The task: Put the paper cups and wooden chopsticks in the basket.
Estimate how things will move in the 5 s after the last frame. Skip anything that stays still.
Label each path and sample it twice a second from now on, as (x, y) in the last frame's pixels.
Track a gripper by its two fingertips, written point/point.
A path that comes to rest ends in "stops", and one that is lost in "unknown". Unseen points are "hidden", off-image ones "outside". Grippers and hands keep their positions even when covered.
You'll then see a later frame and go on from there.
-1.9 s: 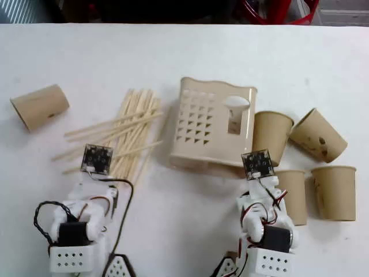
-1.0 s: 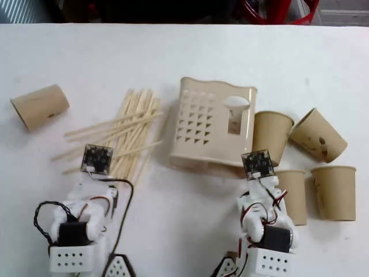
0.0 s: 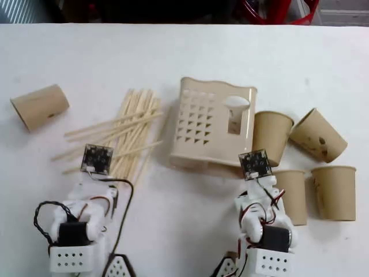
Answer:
beige plastic basket: (213, 127) (213, 127) (213, 127) (213, 127) (213, 127) (213, 126) (216, 120) (216, 120) (209, 94) (219, 97) (200, 130)
right gripper: (245, 193)/(252, 192) (245, 193)/(252, 192) (245, 185)/(252, 184) (259, 173)/(268, 170) (251, 124)/(269, 116) (228, 101)/(251, 92) (240, 103)/(263, 95) (240, 106)/(257, 100) (241, 77)/(252, 75) (259, 73)/(271, 72) (237, 99)/(249, 96)

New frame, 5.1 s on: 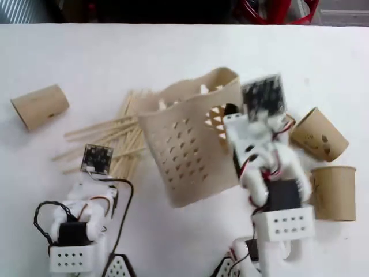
beige plastic basket: (194, 138) (190, 145) (197, 152) (197, 155) (196, 158) (195, 160) (195, 162) (196, 159) (200, 143) (196, 117) (195, 117)
brown paper cup: (273, 136) (273, 136) (273, 136) (273, 136) (273, 136) (273, 136) (273, 136) (273, 136) (273, 132) (272, 114) (275, 116)
left gripper: (104, 186)/(97, 185) (104, 186)/(97, 185) (104, 186)/(97, 185) (111, 175)/(102, 171) (128, 148)/(113, 138) (146, 122)/(125, 106) (161, 129)/(144, 108) (162, 144)/(154, 128) (167, 139)/(162, 132) (168, 122)/(163, 117) (171, 121)/(165, 117)
right gripper: (230, 105)/(242, 103) (226, 113)/(236, 100) (235, 122)/(245, 113) (235, 126)/(245, 115) (234, 131)/(244, 120) (233, 137)/(244, 124) (233, 139)/(244, 127) (233, 135)/(247, 126) (239, 131)/(269, 130) (240, 144)/(273, 139) (242, 143)/(258, 139)

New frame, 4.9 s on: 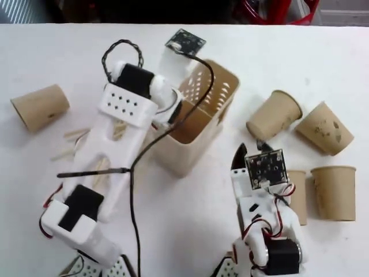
beige plastic basket: (194, 117) (199, 118) (198, 118) (197, 119) (197, 119) (198, 118) (206, 111) (212, 117) (211, 120) (207, 119) (205, 119)
left gripper: (170, 121)/(164, 117) (179, 122)/(171, 118) (177, 112)/(157, 104) (154, 103)/(127, 95) (100, 98)/(75, 93) (58, 94)/(34, 93) (59, 96)/(35, 95) (61, 100)/(37, 97) (67, 106)/(43, 102) (75, 114)/(51, 108) (79, 117)/(56, 110)
right gripper: (243, 143)/(259, 140) (240, 141)/(255, 136) (240, 129)/(254, 123) (232, 122)/(245, 113) (213, 120)/(224, 107) (198, 119)/(207, 102) (205, 112)/(210, 102) (209, 117)/(214, 107) (209, 119)/(214, 109) (206, 119)/(211, 109) (205, 119)/(211, 108)

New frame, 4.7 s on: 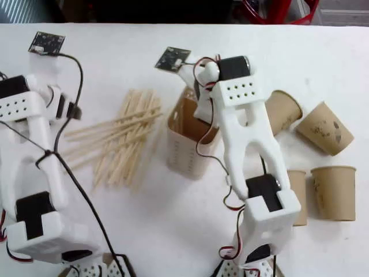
brown paper cup: hidden hidden hidden hidden hidden (40, 107) (40, 107) (40, 107) (37, 103) (28, 92) (69, 80)
left gripper: (78, 117)/(54, 110) (80, 117)/(57, 109) (83, 116)/(59, 109) (85, 115)/(62, 108) (91, 122)/(70, 110) (97, 129)/(78, 112) (80, 135)/(61, 125) (48, 121)/(27, 114) (41, 117)/(25, 106) (35, 102)/(26, 96) (74, 91)/(68, 86)
right gripper: (205, 119)/(210, 109) (205, 119)/(212, 107) (205, 120)/(214, 105) (206, 121)/(216, 104) (229, 142)/(240, 130) (251, 164)/(265, 155) (261, 187)/(269, 184) (260, 188)/(268, 185) (260, 188)/(268, 185) (260, 188)/(268, 185) (262, 186)/(270, 184)

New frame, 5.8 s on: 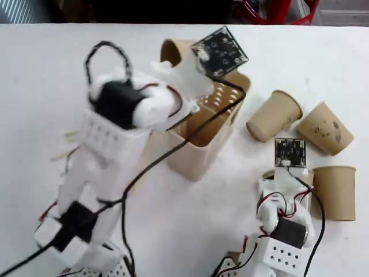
brown paper cup: (190, 62) (199, 72) (208, 82) (212, 85) (217, 88) (220, 91) stops
brown paper cup: (335, 193) (336, 193) (337, 193) (337, 193) (337, 193) (337, 193) (336, 193) (335, 193) (339, 188) (356, 157) (339, 122)
left gripper: (182, 77)/(177, 68) (193, 87)/(187, 78) (204, 97)/(197, 88) (178, 108)/(165, 101) (152, 120)/(132, 113) (131, 130)/(107, 123) (132, 132)/(110, 126) stops
right gripper: (268, 179)/(277, 179) (269, 177)/(278, 177) (269, 175)/(279, 175) (286, 164)/(298, 163) (303, 154)/(317, 152) (322, 145)/(336, 139) (340, 151)/(347, 134) (337, 176)/(342, 157) (336, 171)/(339, 162) (352, 148)/(357, 140) (335, 119)/(342, 111)

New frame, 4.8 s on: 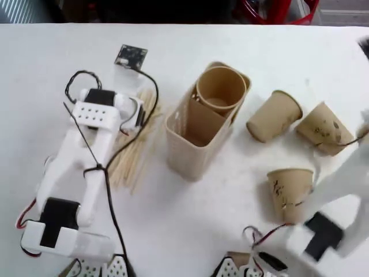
beige plastic basket: (206, 121) (207, 119) (208, 118) (211, 115) (208, 121) stops
brown paper cup: (220, 91) (221, 89) (222, 87) (226, 82) (222, 91) stops
brown paper cup: (367, 138) (298, 98) (229, 57) (233, 60) (236, 71) (233, 76) (224, 79) (223, 83) stops
brown paper cup: (291, 196) (291, 196) (291, 196) (291, 196) (291, 196) (291, 196) (291, 196) (291, 196) (291, 196) (288, 196) (281, 196)
right gripper: (362, 134)/(368, 126) (293, 96)/(302, 89) (225, 57)/(235, 51) (237, 60)/(247, 54) (240, 73)/(251, 67) (235, 76)/(250, 68) (237, 88)/(259, 80) (269, 128)/(291, 127) (285, 156)/(306, 159) (297, 161)/(317, 167) (318, 144)/(337, 150)

